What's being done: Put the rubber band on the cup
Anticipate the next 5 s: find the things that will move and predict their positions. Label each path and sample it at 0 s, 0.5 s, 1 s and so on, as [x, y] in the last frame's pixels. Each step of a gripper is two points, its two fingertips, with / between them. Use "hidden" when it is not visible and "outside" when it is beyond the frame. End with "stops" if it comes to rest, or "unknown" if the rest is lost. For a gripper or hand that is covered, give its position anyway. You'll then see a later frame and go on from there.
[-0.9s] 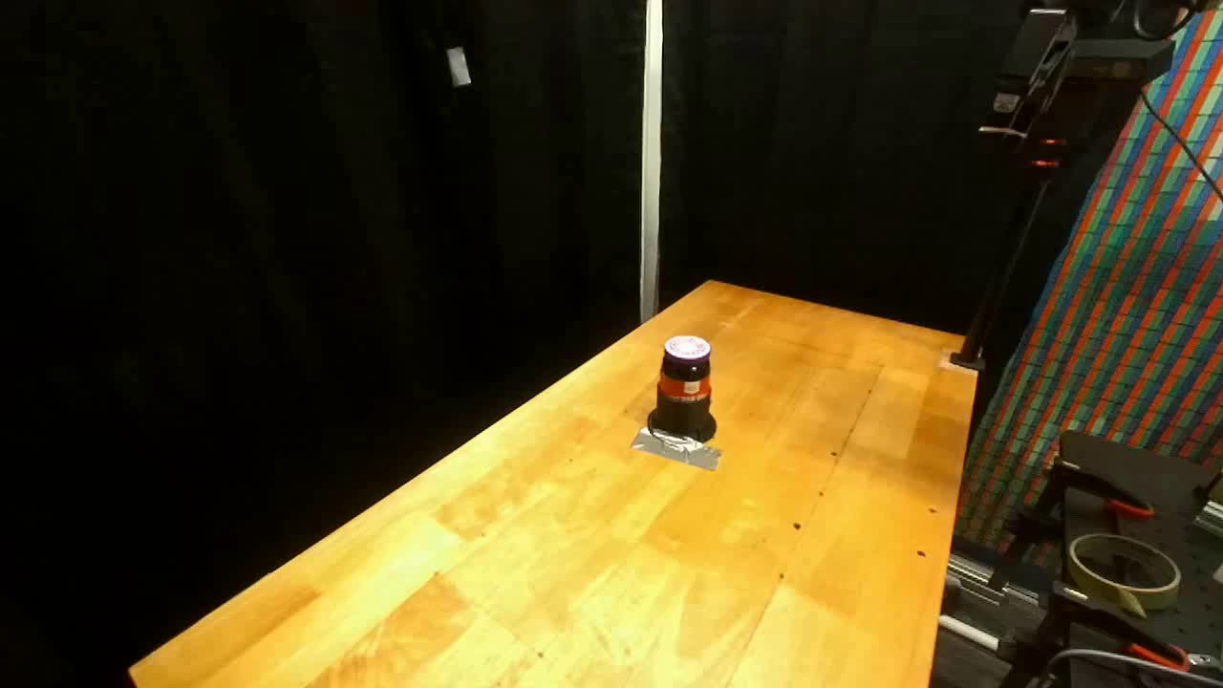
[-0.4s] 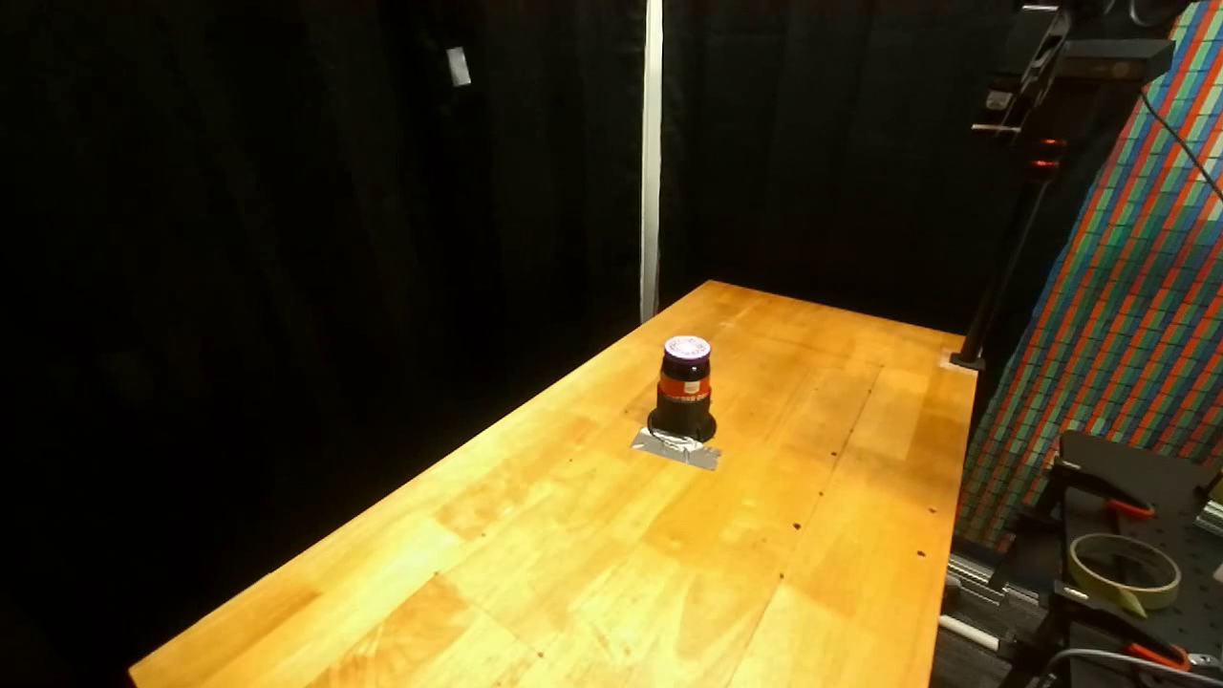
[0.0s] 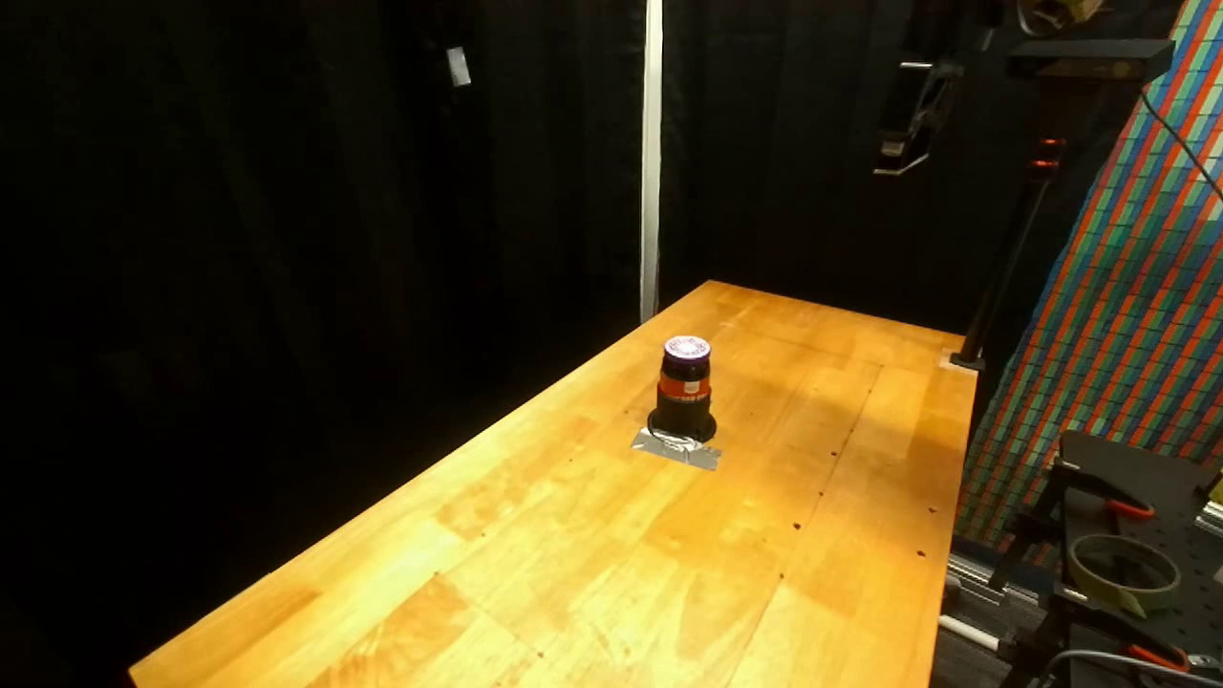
rubber band: [902, 166] [785, 233] [704, 291] [683, 329] [672, 352] [668, 355] [672, 363] [680, 362] [686, 360] [690, 364] [693, 368]
gripper: [909, 167]/[886, 178] [767, 226]/[738, 240] [714, 284]/[684, 301] [696, 323]/[665, 341] [688, 345]/[657, 363] [686, 348]/[655, 366] [681, 352]/[649, 370] [695, 356]/[664, 375] [714, 349]/[681, 365] [734, 363]/[702, 377] [727, 372]/[707, 381]

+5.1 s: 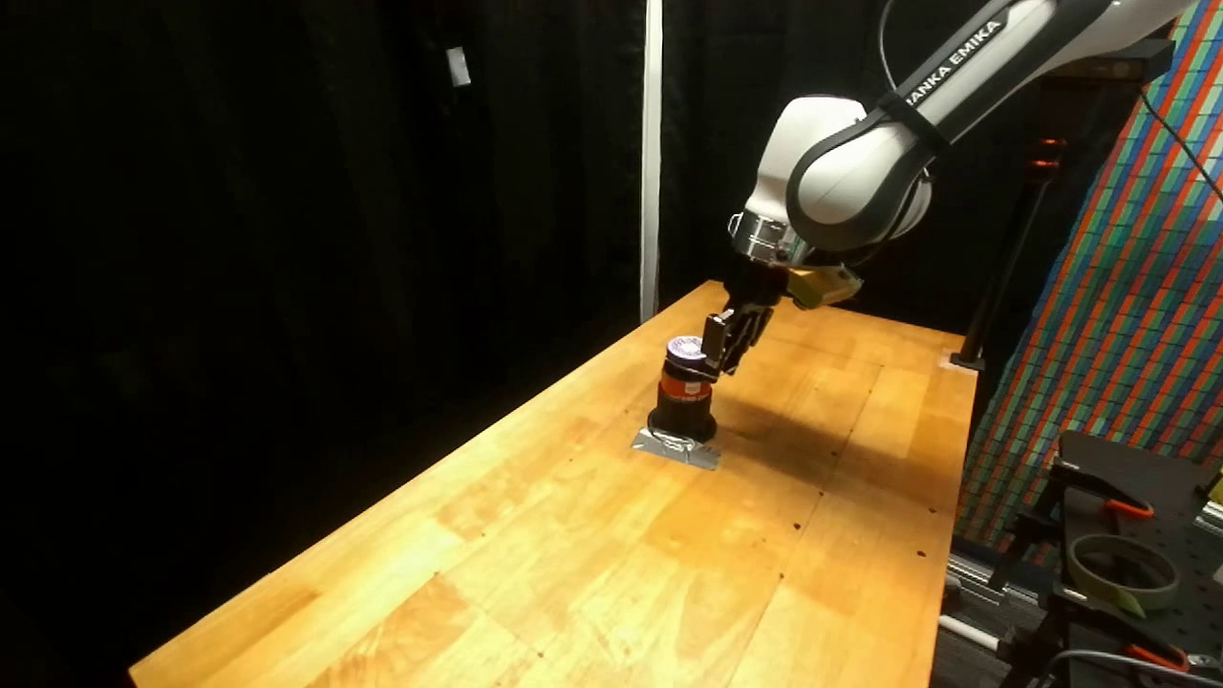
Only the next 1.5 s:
gripper: [727, 372]/[709, 380] [722, 368]/[722, 368] [705, 346]/[705, 346] [718, 358]/[718, 358]

